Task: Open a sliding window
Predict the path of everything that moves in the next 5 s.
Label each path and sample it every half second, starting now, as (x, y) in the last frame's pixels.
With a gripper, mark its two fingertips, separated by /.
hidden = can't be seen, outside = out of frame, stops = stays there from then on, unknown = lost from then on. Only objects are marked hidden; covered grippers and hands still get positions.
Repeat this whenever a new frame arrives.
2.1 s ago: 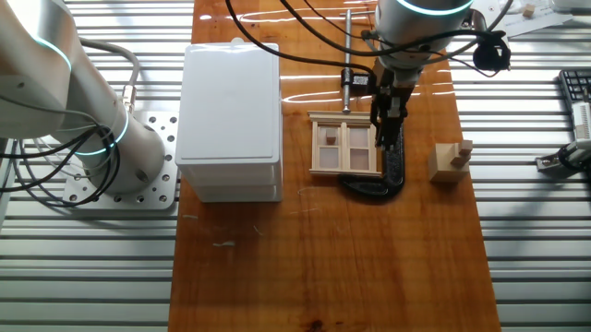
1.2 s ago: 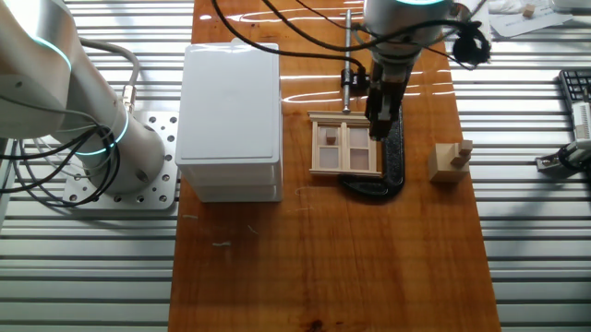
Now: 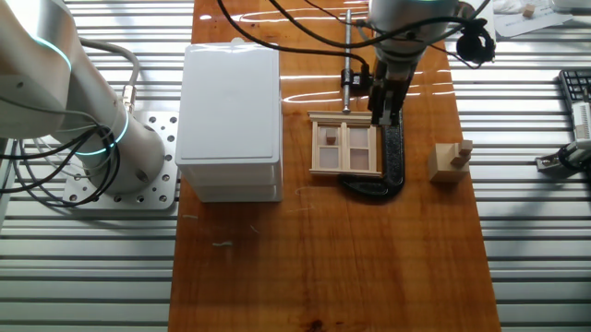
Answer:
gripper: (377, 122)/(377, 122) (375, 124)/(375, 124) (369, 136)/(369, 136) (367, 140)/(367, 140) (366, 144)/(366, 144) stops

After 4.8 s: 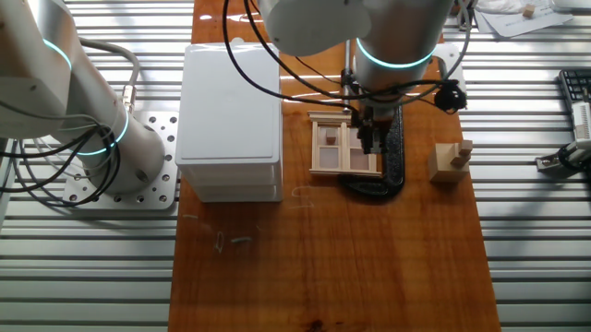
gripper: (366, 145)/(366, 145) (365, 145)/(365, 145) (366, 146)/(366, 146) (365, 154)/(365, 154) stops

